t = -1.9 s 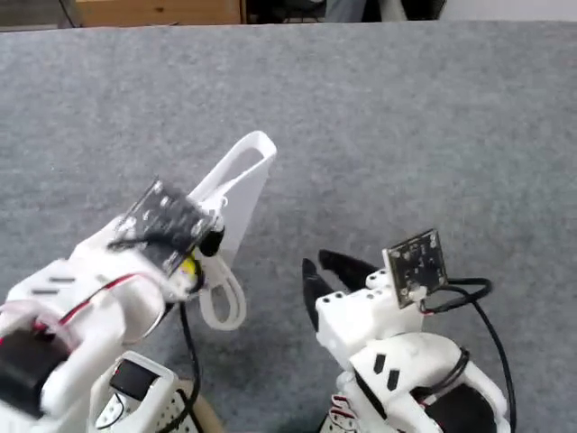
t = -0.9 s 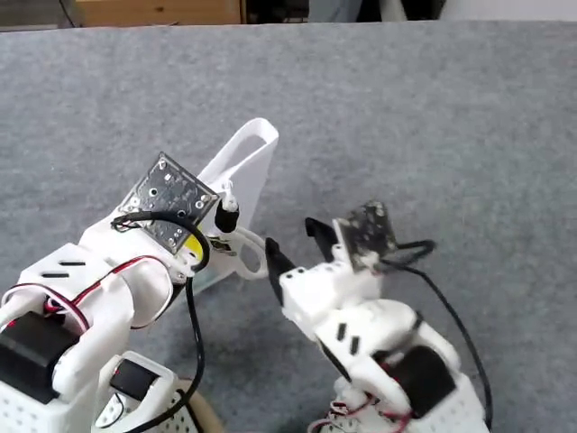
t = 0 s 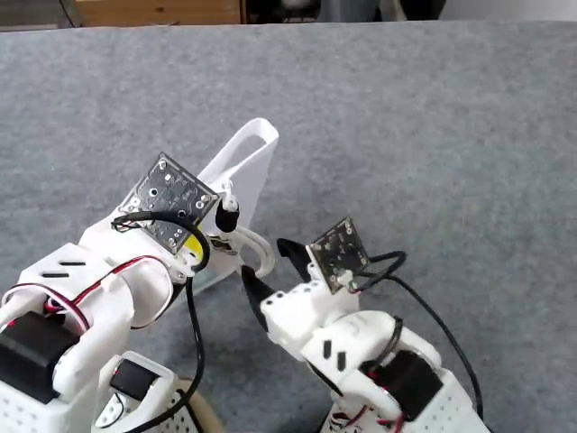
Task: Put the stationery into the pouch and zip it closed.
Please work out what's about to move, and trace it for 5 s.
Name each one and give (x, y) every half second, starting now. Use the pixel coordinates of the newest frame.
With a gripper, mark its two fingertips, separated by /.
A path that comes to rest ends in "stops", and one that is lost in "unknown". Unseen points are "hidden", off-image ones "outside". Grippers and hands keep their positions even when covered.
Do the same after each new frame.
translucent white zipper pouch: (204, 219) (216, 239) (216, 239) (216, 239) (216, 239) (236, 262) (259, 281) (261, 285) (252, 285) (257, 294) (262, 302)
left gripper: (198, 227)/(190, 219) (212, 243)/(204, 234) (212, 243)/(204, 234) (211, 242)/(203, 233) (211, 242)/(203, 233) (218, 275)/(211, 264) (236, 285)/(232, 273) (236, 286)/(232, 274) (237, 290)/(233, 278) (248, 302)/(245, 289) (260, 314)/(257, 300)
right gripper: (244, 267)/(278, 241) (252, 238)/(262, 227) (253, 242)/(258, 237) (253, 243)/(258, 238) (288, 259)/(334, 230) (319, 231)/(373, 206) (329, 219)/(384, 199) (345, 259)/(400, 233) (351, 291)/(403, 253) (339, 305)/(374, 267) (327, 320)/(346, 282)

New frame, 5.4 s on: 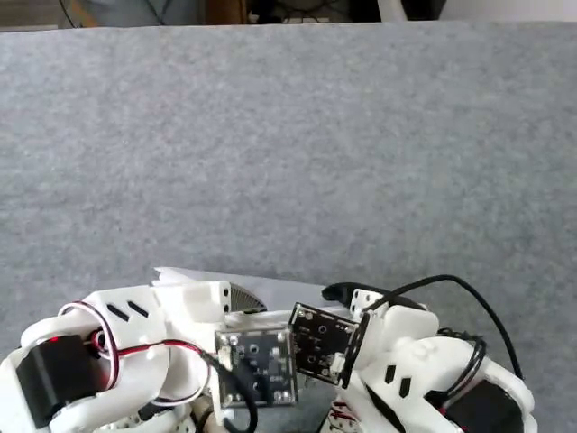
translucent white zipper pouch: (266, 309) (266, 309) (269, 309) (269, 309) (268, 307) (257, 264) (251, 250) (243, 231) (232, 214) (230, 210) (230, 209)
left gripper: (269, 323)/(266, 309) (275, 334)/(272, 303) (295, 326)/(293, 290) (301, 313)/(299, 289) (296, 298)/(293, 285) (261, 253)/(253, 243) (252, 233)/(244, 223) (250, 199)/(240, 191) (233, 184)/(224, 176) stops
right gripper: (317, 332)/(323, 293) (316, 331)/(321, 293) (316, 329)/(319, 289) (316, 328)/(320, 288) (317, 326)/(322, 285) (334, 255)/(370, 213) (339, 270)/(382, 237) (298, 262)/(335, 235) (284, 281)/(319, 250) (273, 257)/(303, 232) (262, 224)/(287, 205)

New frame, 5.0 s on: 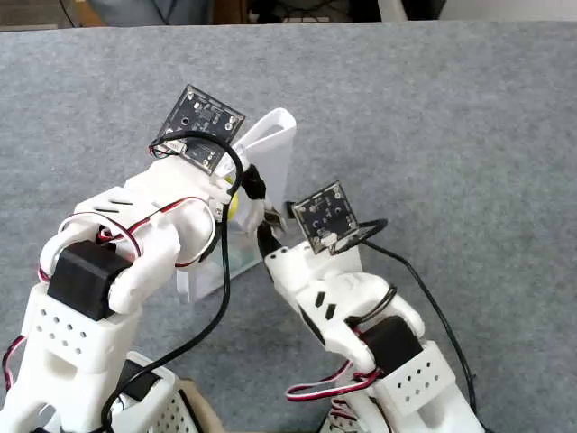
translucent white zipper pouch: (230, 209) (230, 209) (228, 227) (243, 240) (270, 243) (297, 247) (327, 242) (351, 235) (343, 230) (335, 225) (360, 218)
left gripper: (233, 183)/(223, 175) (231, 183)/(222, 175) (235, 212)/(227, 203) (236, 232)/(227, 223) (232, 235)/(223, 226) (228, 238)/(219, 229) (229, 240)/(220, 230) (232, 241)/(218, 227) (240, 240)/(205, 214) (248, 238)/(192, 201) (254, 234)/(184, 190)
right gripper: (262, 224)/(287, 205) (282, 211)/(296, 202) (320, 174)/(330, 169) (386, 159)/(396, 157) (463, 173)/(473, 169) (539, 186)/(549, 182) (557, 184)/(567, 180) (553, 168)/(564, 163) (522, 106)/(536, 96) (492, 45)/(507, 29) (465, 27)/(481, 11)

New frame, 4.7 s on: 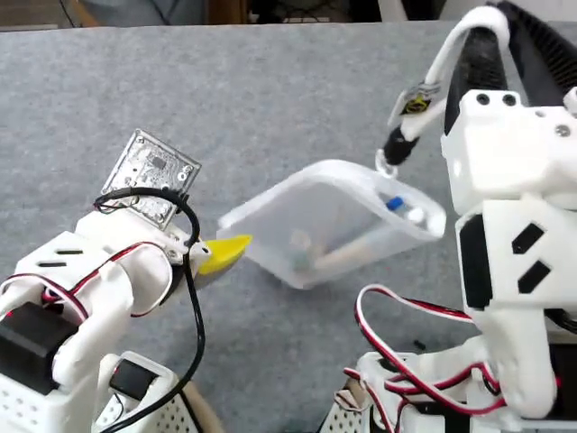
translucent white zipper pouch: (332, 223) (351, 207) (295, 239) (263, 267) (262, 266) (261, 267) (262, 260) (264, 248) (267, 251) (263, 260) (263, 262)
left gripper: (252, 237)/(187, 196) (258, 241)/(185, 192) (253, 244)/(179, 182) (237, 247)/(177, 176) (219, 258)/(181, 179) (210, 269)/(187, 189) (213, 255)/(201, 204) (216, 225)/(214, 207) (218, 227)/(215, 207) (216, 268)/(207, 205) (218, 274)/(212, 211)
right gripper: (480, 20)/(496, 3) (430, 48)/(446, 32) (355, 105)/(365, 89) (338, 148)/(345, 132) (355, 181)/(362, 164) (365, 201)/(371, 183) (364, 203)/(370, 184) (364, 202)/(370, 184) (364, 202)/(370, 184) (347, 210)/(352, 191) (344, 216)/(349, 197)

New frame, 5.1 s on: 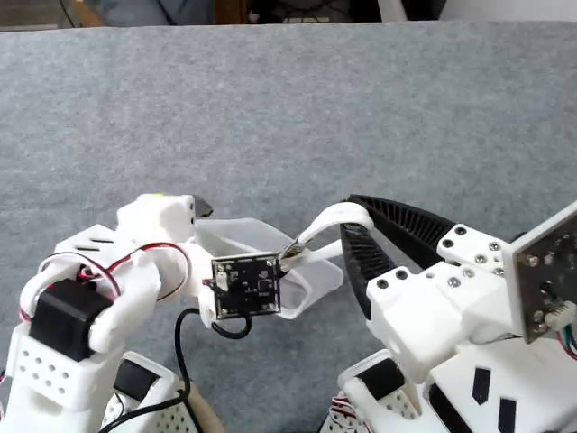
translucent white zipper pouch: (263, 262) (266, 250) (264, 234) (256, 216) (242, 202) (234, 183) (231, 178) (228, 172) (226, 169) (232, 183) (229, 189)
left gripper: (218, 274)/(213, 212) (222, 252)/(218, 218) (225, 236)/(221, 220) (227, 227)/(220, 216) (222, 216)/(215, 204) (215, 189)/(206, 180) (215, 181)/(206, 172) (216, 172)/(207, 164) (216, 167)/(207, 160) (225, 178)/(215, 170) (224, 186)/(215, 178)
right gripper: (344, 216)/(349, 198) (352, 214)/(356, 196) (364, 204)/(377, 188) (382, 181)/(421, 170) (424, 209)/(477, 184) (375, 244)/(426, 204) (343, 270)/(396, 230) (311, 296)/(367, 255) (291, 286)/(339, 246) (273, 192)/(308, 173) (257, 220)/(289, 200)

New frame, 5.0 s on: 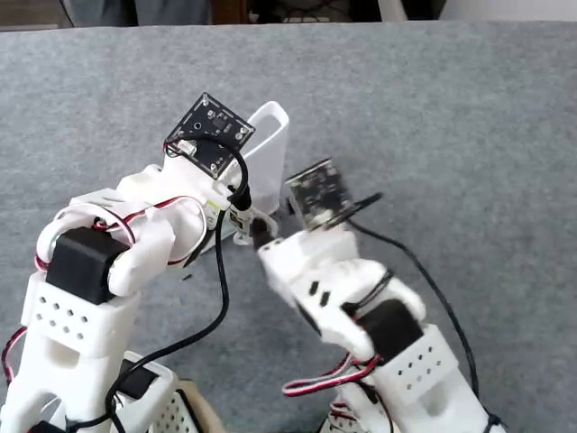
translucent white zipper pouch: (229, 189) (229, 192) (230, 194) (230, 201) (230, 211) (218, 217) (211, 214) (218, 208) (216, 212) stops
left gripper: (224, 186)/(215, 178) (224, 185)/(215, 177) (224, 185)/(215, 177) (222, 193)/(213, 184) (218, 205)/(209, 196) (206, 217)/(197, 208) (204, 214)/(195, 205) (215, 202)/(206, 194) (213, 210)/(204, 202) (212, 215)/(202, 207) (211, 220)/(201, 212)
right gripper: (257, 220)/(289, 200) (249, 210)/(275, 188) (240, 199)/(261, 175) (255, 193)/(272, 173) (285, 191)/(299, 177) (301, 203)/(312, 193) (303, 229)/(324, 211) (286, 235)/(318, 206) (254, 205)/(273, 186) (250, 204)/(269, 185) (245, 203)/(266, 183)

